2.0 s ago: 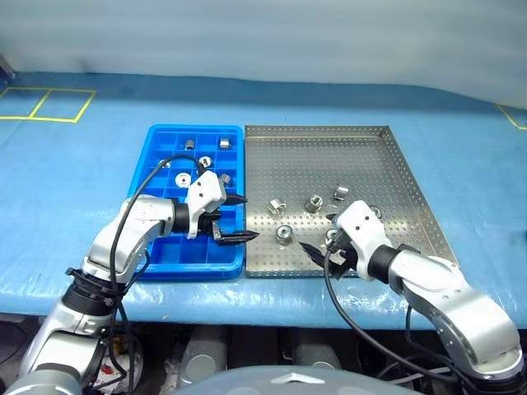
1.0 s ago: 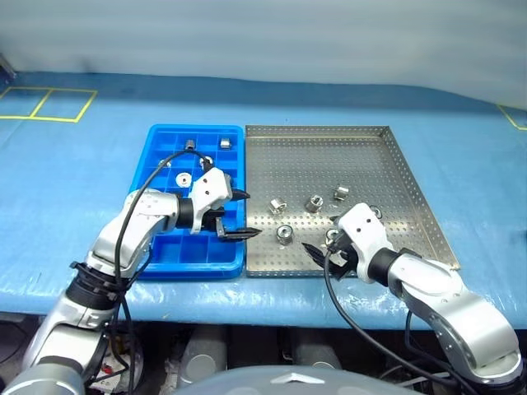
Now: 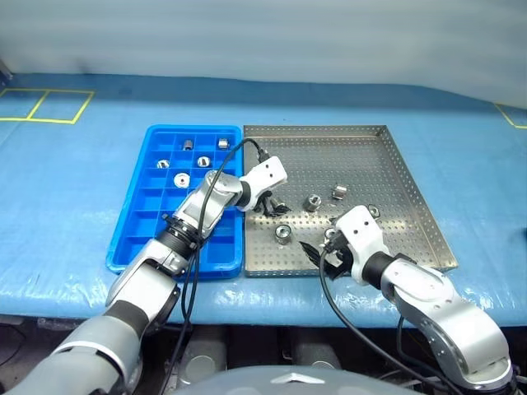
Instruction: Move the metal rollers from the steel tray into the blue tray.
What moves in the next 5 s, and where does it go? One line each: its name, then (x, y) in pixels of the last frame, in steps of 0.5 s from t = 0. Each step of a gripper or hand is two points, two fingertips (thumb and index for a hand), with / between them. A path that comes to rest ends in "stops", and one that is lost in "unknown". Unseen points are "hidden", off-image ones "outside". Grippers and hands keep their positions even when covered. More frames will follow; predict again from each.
shiny metal roller: (277, 204) (270, 193) (205, 136) (162, 173) hidden hidden (152, 201) (149, 202) hidden hidden (170, 195)
tall metal roller: (283, 235) (282, 234) (284, 235) (299, 238) (298, 237) (290, 236) (283, 235) (278, 204) (221, 187) hidden hidden
shiny metal roller: (312, 202) (310, 202) (314, 203) hidden (328, 207) (321, 205) (313, 202) (312, 202) (322, 205) (328, 207) (331, 209)
short metal roller: (339, 192) (338, 191) (341, 192) (357, 198) (357, 198) (349, 195) (339, 192) (338, 191) (349, 196) (356, 198) (359, 199)
dark metal roller: (371, 212) (369, 211) (371, 214) (386, 222) (386, 222) (379, 218) (370, 213) (369, 212) (379, 218) (386, 222) (389, 224)
left gripper: (282, 188)/(291, 210) (278, 186)/(283, 194) (205, 125)/(217, 132) (156, 166)/(170, 166) (176, 153)/(213, 163) (242, 176)/(267, 199) (289, 222)/(296, 258) (280, 195)/(289, 212) (217, 179)/(232, 189) (197, 180)/(219, 192) (213, 174)/(241, 192)
right gripper: (299, 241)/(329, 220) (300, 239)/(331, 217) (282, 231)/(316, 211) (268, 231)/(293, 205) (282, 231)/(311, 207) (301, 239)/(335, 222) (312, 248)/(348, 233) (300, 240)/(334, 221) (267, 237)/(293, 210) (259, 240)/(282, 209) (265, 242)/(289, 214)

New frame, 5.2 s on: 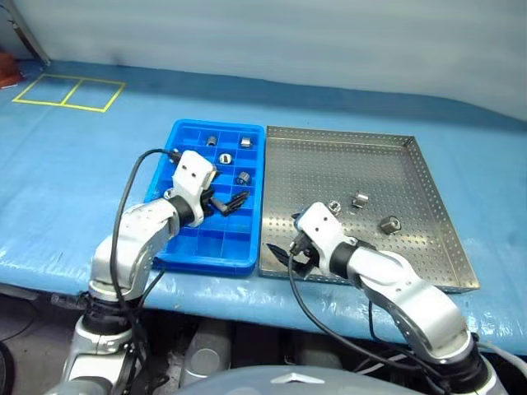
shiny metal roller: (170, 195) hidden (142, 207) (140, 208) (141, 208) (137, 210) (133, 213) (129, 215) (130, 215) (137, 211) (129, 216)
tall metal roller: hidden hidden (164, 227) (162, 228) (163, 227) (160, 229) (156, 231) (153, 233) (153, 233) (159, 230) (153, 234)
shiny metal roller: (332, 209) (319, 204) (306, 200) (352, 211) hidden hidden hidden (350, 227) (350, 227) (356, 230) (350, 227)
short metal roller: (360, 200) (346, 195) (332, 190) (330, 189) (330, 188) (327, 187) (322, 185) (318, 184) (317, 184) hidden (330, 188)
tall metal roller: hidden hidden (326, 235) (325, 234) (325, 234) (322, 233) (318, 233) (314, 232) (315, 231) (321, 232) (315, 230)
dark metal roller: (390, 225) (375, 217) (360, 211) (360, 209) (360, 208) (357, 207) (353, 204) (349, 203) (349, 203) (355, 205) (348, 202)
left gripper: (220, 171)/(250, 192) (270, 174)/(293, 195) (310, 185)/(326, 206) (311, 184)/(328, 207) (307, 182)/(324, 204) (318, 192)/(332, 217) (332, 206)/(344, 234) (339, 215)/(348, 244) (341, 199)/(353, 231) (337, 171)/(357, 208) (334, 164)/(352, 202)
right gripper: (267, 244)/(291, 216) (296, 250)/(328, 230) (313, 257)/(349, 244) (312, 256)/(348, 243) (311, 253)/(346, 240) (326, 256)/(363, 246) (345, 261)/(385, 254) (356, 260)/(399, 256) (362, 237)/(409, 236) (373, 211)/(422, 211) (385, 226)/(432, 228)
hand on the right: outside outside (330, 199)/(307, 188) (356, 219)/(341, 203) (474, 302)/(462, 287) outside outside outside outside outside outside

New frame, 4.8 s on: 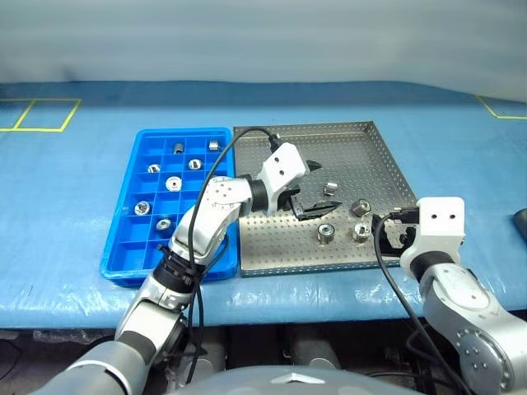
shiny metal roller: (142, 208) (109, 229) (75, 255) (73, 257) (75, 256) (77, 256) (82, 252) (98, 239) hidden hidden (184, 193)
tall metal roller: (164, 227) (136, 244) (106, 267) (104, 270) (107, 268) (108, 268) (113, 265) (136, 248) (175, 224) (190, 219) (199, 216)
shiny metal roller: (361, 233) (332, 219) (304, 210) (303, 209) (306, 211) (311, 209) (321, 182) (277, 137) (207, 171) (172, 203) (165, 220)
short metal roller: (330, 188) hidden hidden hidden (265, 178) (265, 179) hidden (289, 179) hidden (360, 199) (371, 204)
tall metal roller: (326, 234) (299, 225) (273, 221) (272, 221) (275, 221) (276, 221) (280, 222) (291, 223) hidden hidden hidden
dark metal roller: (361, 207) (329, 195) hidden hidden hidden hidden hidden (330, 196) (375, 212) (390, 221) (401, 230)
left gripper: (322, 166)/(343, 203) (352, 160)/(366, 199) (339, 173)/(351, 206) (317, 189)/(325, 215) (315, 204)/(319, 226) (319, 204)/(324, 220) (330, 175)/(337, 192) (283, 124)/(297, 138) (206, 161)/(223, 169) (167, 194)/(187, 198) (160, 210)/(181, 215)
right gripper: (373, 214)/(421, 213) (402, 245)/(450, 249) (410, 252)/(457, 258) (405, 246)/(452, 251) (403, 247)/(450, 251) (403, 247)/(450, 250) (391, 234)/(438, 236) (340, 206)/(384, 197) (269, 207)/(302, 182) (238, 225)/(262, 194) (230, 229)/(253, 196)

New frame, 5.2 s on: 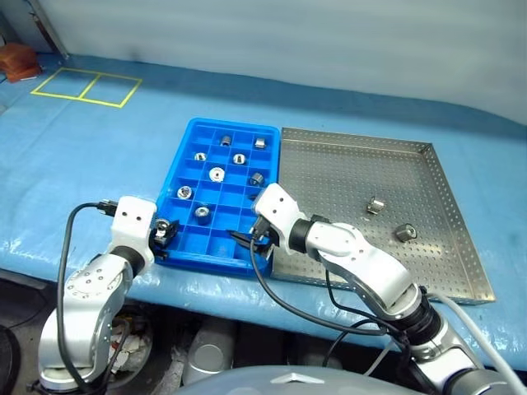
shiny metal roller: (184, 193) hidden (152, 205) (151, 206) (151, 205) (152, 205) (153, 204) (160, 202) (177, 195) (198, 188) (197, 189)
tall metal roller: (203, 215) hidden (171, 225) (171, 226) (171, 226) (172, 225) (173, 225) hidden hidden (212, 211) (218, 210)
shiny metal roller: (162, 227) hidden (136, 254) (135, 255) (135, 255) (136, 254) (137, 253) (142, 249) (147, 245) hidden hidden
short metal roller: (375, 206) hidden (339, 192) (338, 191) hidden hidden (340, 192) (347, 195) (365, 202) (388, 214) (388, 214)
tall metal roller: hidden (357, 253) (341, 241) (331, 232) (315, 221) (299, 211) (299, 211) (282, 190) (255, 172) (241, 185) (238, 194)
dark metal roller: (405, 233) (403, 232) (378, 216) hidden hidden (371, 212) (371, 213) (378, 217) (395, 228) (418, 244) (417, 244)
left gripper: (156, 216)/(179, 221) (198, 185)/(232, 199) (255, 183)/(287, 208) (275, 207)/(302, 238) (277, 212)/(302, 244) (274, 211)/(299, 243) (263, 208)/(290, 237) (243, 204)/(271, 230) (217, 201)/(249, 223) (209, 202)/(241, 222) (223, 199)/(255, 222)
right gripper: (227, 230)/(249, 197) (281, 211)/(315, 191) (323, 226)/(365, 216) (327, 238)/(369, 229) (315, 223)/(355, 215) (300, 207)/(337, 199) (287, 207)/(313, 200) (273, 188)/(290, 182) (247, 172)/(262, 164) (232, 188)/(251, 174) (268, 189)/(300, 175)
hand on the right: outside outside (398, 197)/(394, 190) (350, 224)/(335, 218) (426, 274)/(412, 266) (515, 318)/(504, 307) outside outside outside outside outside

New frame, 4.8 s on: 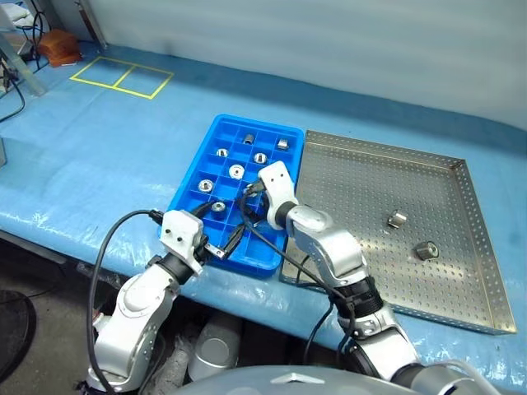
shiny metal roller: (206, 186) (184, 193) (153, 203) (153, 203) (153, 203) (166, 198) (166, 197) (162, 199) (150, 205) stops
tall metal roller: (218, 210) hidden (172, 224) (172, 224) (171, 224) (183, 219) (184, 219) (181, 220) (170, 225) stops
shiny metal roller: hidden (164, 237) (140, 253) (142, 249) (142, 249) (153, 242) (154, 242) (151, 244) (139, 251) stops
short metal roller: (397, 219) (375, 207) hidden (338, 193) (282, 183) (231, 188) (237, 224) (235, 224) hidden hidden hidden
tall metal roller: (246, 193) (226, 196) (203, 202) (203, 202) (203, 202) (215, 199) (216, 199) (213, 200) (201, 203) stops
dark metal roller: (426, 250) (403, 235) hidden (372, 214) (371, 214) (384, 221) (385, 222) (382, 220) (369, 213) (367, 211) (363, 208)
left gripper: (214, 201)/(245, 224) (237, 196)/(269, 219) (261, 204)/(290, 232) (261, 205)/(290, 233) (247, 197)/(277, 225) (221, 208)/(252, 233) (225, 221)/(247, 255) (241, 213)/(268, 243) (267, 214)/(294, 247) stops
right gripper: (235, 200)/(260, 180) (317, 173)/(361, 168) (336, 179)/(369, 184) (329, 191)/(348, 189) (274, 183)/(291, 174) (223, 193)/(238, 181) (224, 223)/(247, 207) (280, 186)/(316, 176) (342, 201)/(380, 204) (345, 197)/(381, 206) (353, 205)/(374, 207)

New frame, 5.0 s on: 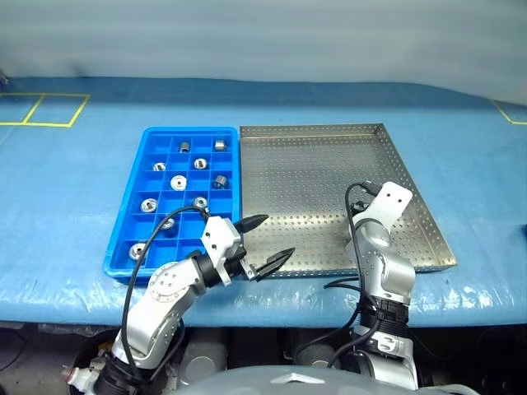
shiny metal roller: (148, 206) (154, 202) (170, 196) (186, 191) (190, 190) (192, 190) (194, 189) (194, 189) (184, 192) (170, 197) (162, 200)
tall metal roller: (168, 226) (172, 224) hidden (202, 214) (236, 207) (277, 198) (319, 190) (325, 211) (318, 211) (304, 208) (294, 207)
shiny metal roller: (137, 252) (143, 249) (157, 240) (170, 232) hidden hidden hidden hidden (168, 233) (156, 240) (150, 244)
short metal roller: hidden (225, 227) hidden hidden hidden hidden hidden hidden (249, 226) (238, 227) (231, 227)
tall metal roller: (199, 203) (204, 202) (220, 199) (235, 197) (237, 197) (239, 197) (241, 197) (240, 197) (232, 198) (219, 200) (212, 201)
dark metal roller: (363, 208) (296, 177) (257, 197) (231, 221) (228, 233) (223, 240) (219, 246) (218, 246) (212, 248) (203, 251) hidden
left gripper: (268, 216)/(296, 248) (235, 202)/(265, 227) (206, 211)/(239, 232) (185, 225)/(219, 244) (189, 222)/(222, 243) (193, 218)/(225, 241) (198, 215)/(229, 239) (201, 214)/(231, 238) (213, 216)/(241, 240) (225, 215)/(251, 242) (227, 214)/(254, 241)
right gripper: (353, 205)/(374, 207) (286, 174)/(306, 170) (246, 199)/(265, 188) (217, 227)/(238, 212) (217, 238)/(237, 221) (216, 244)/(236, 224) (216, 250)/(236, 227) (217, 249)/(236, 225) (260, 193)/(292, 181) (291, 190)/(321, 188) (284, 207)/(304, 200)
hand on the right: outside outside outside (453, 227)/(441, 219) (370, 196)/(363, 188) (343, 196)/(340, 185) (315, 196)/(318, 182) (414, 295)/(412, 272) outside outside outside

